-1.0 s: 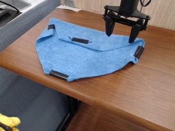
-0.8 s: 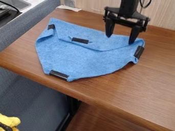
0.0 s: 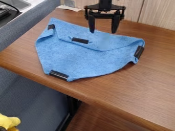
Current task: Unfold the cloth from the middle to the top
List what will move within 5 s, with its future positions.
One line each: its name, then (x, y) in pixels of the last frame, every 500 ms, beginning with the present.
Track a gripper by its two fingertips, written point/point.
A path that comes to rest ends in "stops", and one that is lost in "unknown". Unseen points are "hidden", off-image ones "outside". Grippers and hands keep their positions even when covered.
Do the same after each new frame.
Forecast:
blue cloth with black tape: (84, 50) (84, 50) (84, 50) (84, 50) (84, 50) (84, 50) (85, 50) (90, 47) (94, 47) stops
black robot gripper: (92, 33)/(113, 33) (85, 40)/(104, 41) (79, 43)/(98, 44) (82, 43)/(98, 44) (89, 46)/(96, 46) (91, 46)/(95, 46) (97, 34)/(101, 33) (110, 20)/(114, 20) (118, 22)/(122, 21) (117, 29)/(123, 28) (114, 32)/(124, 31)

